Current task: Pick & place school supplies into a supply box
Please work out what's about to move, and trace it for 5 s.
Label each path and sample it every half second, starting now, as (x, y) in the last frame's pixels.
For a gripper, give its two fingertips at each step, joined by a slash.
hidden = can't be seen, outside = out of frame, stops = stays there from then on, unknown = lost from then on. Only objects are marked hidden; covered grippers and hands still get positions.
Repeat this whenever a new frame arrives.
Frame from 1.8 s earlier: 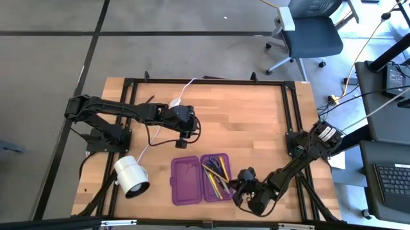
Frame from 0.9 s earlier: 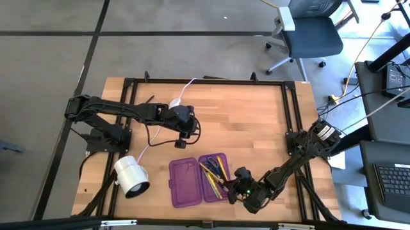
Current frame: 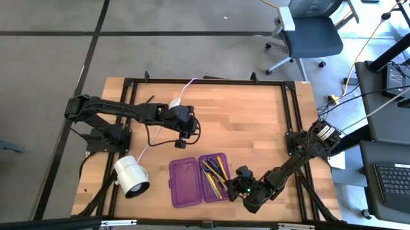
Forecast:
robot's left gripper: (199, 130)/(198, 134) (199, 129)/(198, 134) (192, 120)/(192, 124) (186, 113)/(187, 117) (189, 110)/(191, 116) (188, 108)/(192, 118) (177, 103)/(183, 112) (153, 90)/(161, 96) (148, 94)/(157, 99) (148, 98)/(156, 102) (149, 100)/(156, 103)
robot's right gripper: (225, 183)/(226, 182) (225, 183)/(227, 181) (239, 169)/(241, 167) (254, 145)/(256, 143) (245, 142)/(245, 139) (244, 132)/(244, 129) stops

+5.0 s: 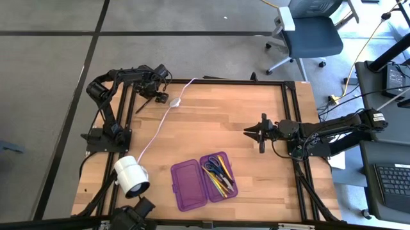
dark pen: (145, 105) (146, 105) (149, 107) (156, 110) (164, 113) (172, 117) (191, 136) (210, 165) (215, 177) (216, 180) (216, 181)
robot's left gripper: (149, 100)/(156, 103) (152, 101)/(156, 103) (156, 102)/(157, 103) (156, 103)/(157, 103) (160, 102)/(160, 103) (180, 109)/(181, 110) (206, 130)/(207, 131) (227, 166)/(227, 167) (227, 183)/(227, 183) (225, 186)/(224, 187) (224, 187)/(223, 187)

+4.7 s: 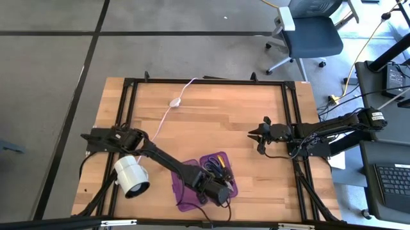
purple supply box: (204, 181) (204, 181) (204, 181) (204, 181) (204, 181) (204, 181) (204, 179) (204, 176) stops
robot's left gripper: (224, 186)/(224, 187) (225, 186)/(223, 188) (226, 182)/(224, 184) (227, 174)/(226, 180) (200, 185)/(203, 194) (199, 212)/(201, 222) (188, 208)/(190, 217) (179, 196)/(182, 204) (177, 189)/(180, 197) (183, 195)/(188, 202) (184, 192)/(188, 197)
robot's right gripper: (247, 136)/(248, 133) (248, 136)/(248, 133) (248, 136)/(248, 133) (248, 136)/(248, 133) (248, 138)/(248, 135) (248, 138)/(248, 135) (248, 138)/(248, 135) (248, 138)/(248, 135) (248, 138)/(248, 135) (247, 137)/(247, 135) (245, 146)/(245, 143)

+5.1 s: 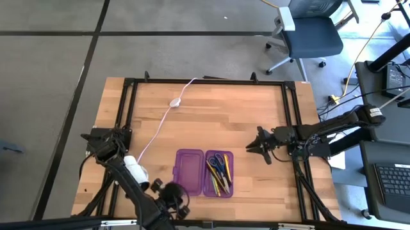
robot's left gripper: (179, 189)/(182, 193) (166, 182)/(166, 182) (173, 179)/(174, 179) (174, 171)/(174, 171) (176, 169)/(176, 169) (173, 165)/(173, 165) (172, 164)/(175, 165) (172, 167)/(179, 169) (170, 170)/(176, 171) stops
robot's right gripper: (246, 150)/(245, 147) (252, 162)/(251, 159) (245, 171)/(245, 168) (239, 175)/(239, 171) stops

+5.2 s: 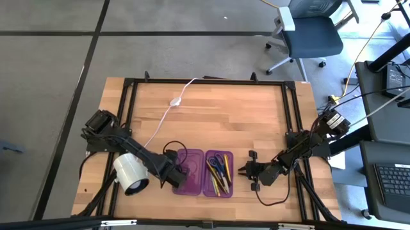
purple supply box: (204, 173) (204, 178) (206, 180) (208, 177) (209, 174) (207, 167) (206, 165) (208, 163) (206, 163) (203, 165) (202, 171)
yellow pencil: (214, 175) (215, 180) (217, 183) (217, 181) (218, 180) (217, 174) (215, 172) (214, 173) (209, 175) (203, 176) (201, 180)
dark pen: (216, 176) (216, 181) (218, 184) (218, 183) (218, 181) (214, 174) (212, 172) (211, 173) (207, 174) (201, 175) (199, 178)
blue-handled scissors: (220, 171) (221, 177) (224, 180) (225, 180) (227, 181) (225, 174) (225, 172) (223, 175) (217, 177) (212, 181) (209, 187)
robot's left gripper: (174, 170)/(175, 170) (175, 170)/(175, 170) (178, 172)/(178, 172) (180, 165)/(180, 165) (185, 157)/(185, 157) (181, 150)/(181, 150) (182, 146)/(182, 146) (190, 138)/(190, 138) (193, 135)/(193, 135) (197, 133)/(197, 133) (200, 140)/(200, 140)
robot's right gripper: (239, 174)/(239, 171) (238, 175)/(238, 172) (238, 176)/(238, 173) (238, 178)/(238, 174) (238, 180)/(238, 176) (242, 186)/(241, 183) (243, 160)/(244, 157) (239, 162)/(240, 159) (235, 169)/(235, 166) (230, 180)/(230, 177) (227, 182)/(227, 179)

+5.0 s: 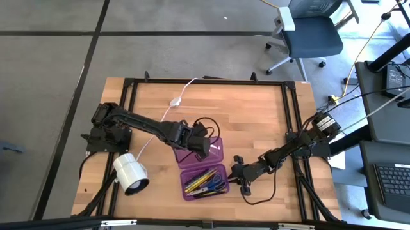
purple supply box: (202, 171) (203, 174) (206, 187) (207, 189) (208, 193) (209, 200) (211, 206) (213, 203) (214, 199) (213, 198) (213, 194)
yellow pencil: (201, 180) (202, 183) (202, 194) (204, 198) (205, 201) (204, 203) (204, 205) (206, 199) (207, 193) (206, 191) (207, 187)
dark pen: (199, 178) (200, 181) (202, 193) (203, 196) (204, 200) (204, 204) (204, 208) (206, 203) (208, 198) (206, 196) (208, 192)
blue-handled scissors: (209, 187) (210, 190) (211, 203) (213, 206) (215, 208) (216, 208) (216, 209) (217, 204) (218, 200) stops
robot's left gripper: (200, 140)/(200, 140) (200, 144)/(200, 145) (206, 157)/(206, 157) (206, 164)/(206, 165) (206, 169)/(207, 169) (210, 177)/(210, 177) (209, 185)/(209, 185) (210, 181)/(210, 181) (211, 173)/(211, 173) (212, 169)/(212, 170) (213, 165)/(213, 165)
robot's right gripper: (227, 182)/(227, 179) (227, 182)/(227, 179) (227, 181)/(226, 178) (226, 178)/(226, 174) (228, 176)/(228, 173) (233, 169)/(232, 165) (228, 169)/(227, 165) (228, 171)/(227, 167) (228, 169)/(226, 166) (228, 169)/(226, 166) (227, 164)/(226, 161)

